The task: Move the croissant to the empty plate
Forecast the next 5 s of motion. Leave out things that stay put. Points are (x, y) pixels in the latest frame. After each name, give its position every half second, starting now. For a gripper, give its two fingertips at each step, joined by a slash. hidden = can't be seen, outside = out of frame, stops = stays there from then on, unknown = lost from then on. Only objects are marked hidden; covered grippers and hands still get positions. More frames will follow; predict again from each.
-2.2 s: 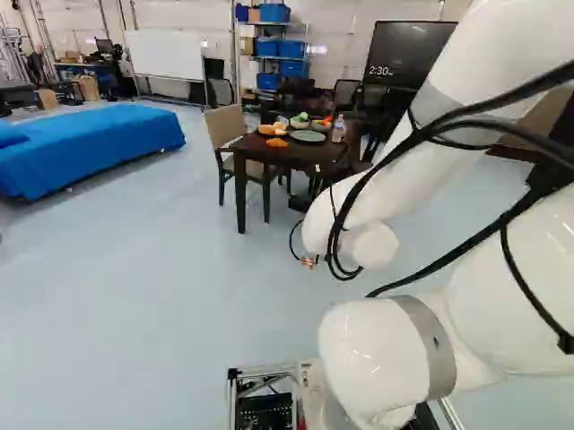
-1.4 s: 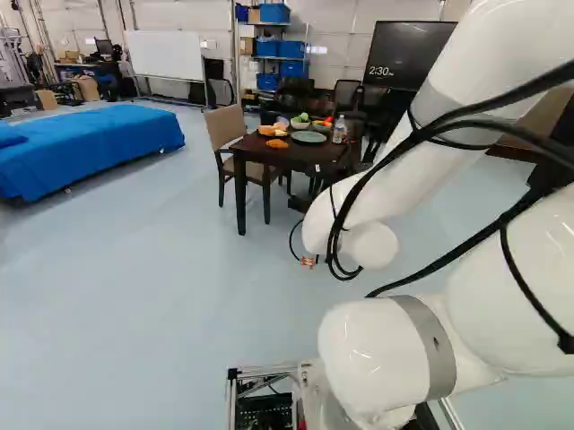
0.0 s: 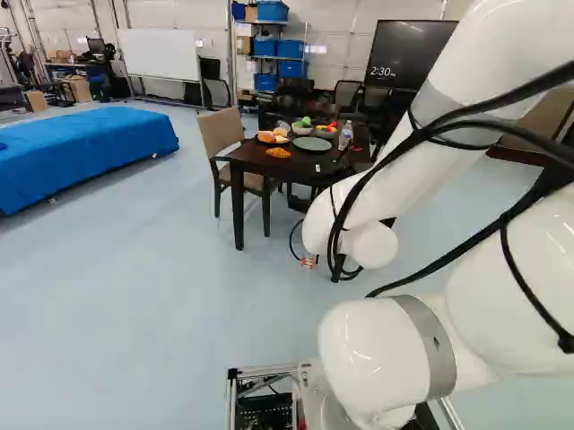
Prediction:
croissant: (278, 153) (279, 157) (280, 161) (282, 168) (285, 174) (288, 181) (291, 188) (297, 194) (304, 203) (308, 209) (309, 211)

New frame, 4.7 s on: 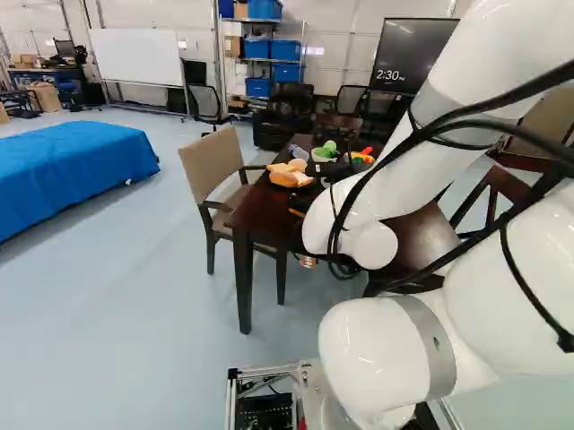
robot's right gripper: (296, 197)/(335, 197) (296, 191)/(334, 191) (294, 180)/(331, 180) (292, 185)/(328, 184) (292, 192)/(328, 192) (293, 195)/(330, 195) (295, 199)/(332, 199) (298, 202)/(336, 202) stops

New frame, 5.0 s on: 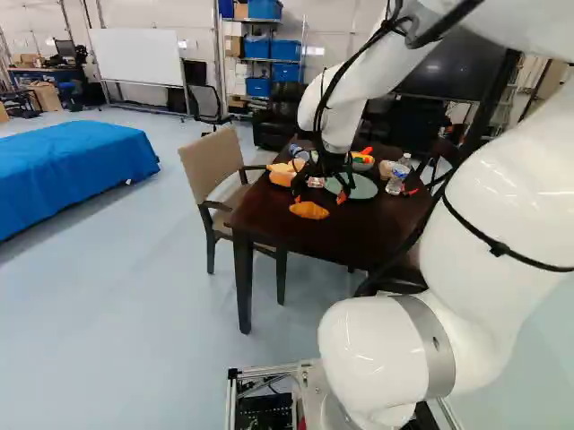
robot's right gripper: (300, 203)/(338, 203) (299, 202)/(337, 201) (301, 206)/(335, 197) (303, 209)/(332, 194) (307, 212)/(327, 191) (312, 214)/(322, 189) (315, 215)/(319, 188) stops

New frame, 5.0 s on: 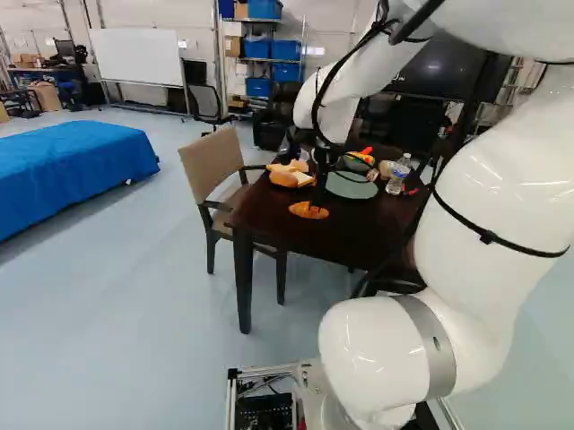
croissant: (309, 211) (309, 211) (309, 211) (309, 211) (309, 211) (309, 211) (309, 211) (309, 209) (314, 199) (320, 186) (328, 171)
robot's right gripper: (312, 213)/(316, 186) (310, 216)/(313, 190) (308, 220)/(312, 194) (308, 219)/(311, 195) (308, 218)/(311, 200) (308, 217)/(310, 203) (308, 216)/(310, 204) (310, 212)/(311, 200) (313, 203)/(315, 190) (320, 189)/(322, 177) (327, 174)/(330, 162)

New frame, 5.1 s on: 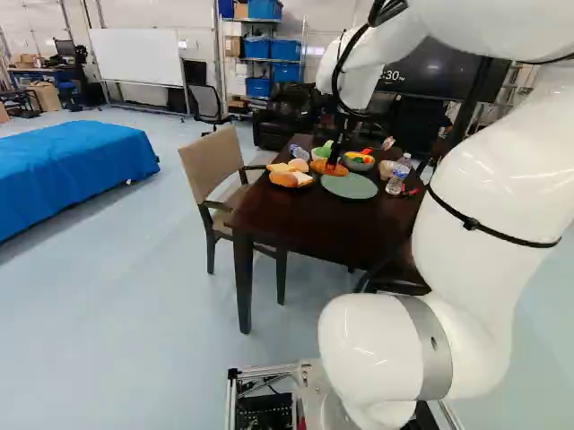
croissant: (329, 168) (335, 163) (344, 160) (351, 160) (350, 168) (347, 175) (345, 181) stops
robot's right gripper: (328, 171)/(332, 159) (334, 166)/(338, 155) (341, 163)/(345, 152) (348, 163)/(352, 153) (347, 171)/(352, 161) (346, 178)/(350, 169) (344, 183)/(350, 171) (344, 182)/(353, 164) (345, 175)/(355, 156) (349, 169)/(359, 149) (354, 173)/(365, 152)

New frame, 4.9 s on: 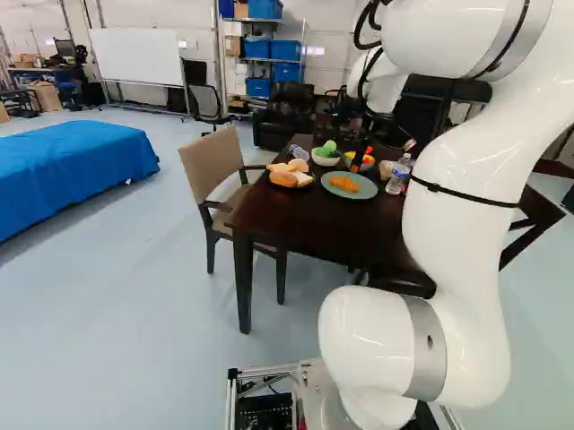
robot's right gripper: (353, 172)/(364, 151) (356, 178)/(367, 156) (357, 185)/(369, 161) (357, 193)/(369, 166) (354, 198)/(365, 170) (352, 198)/(364, 170) (346, 199)/(362, 171) (338, 200)/(358, 174) (326, 201)/(353, 177) (315, 200)/(347, 183) (306, 199)/(341, 188)

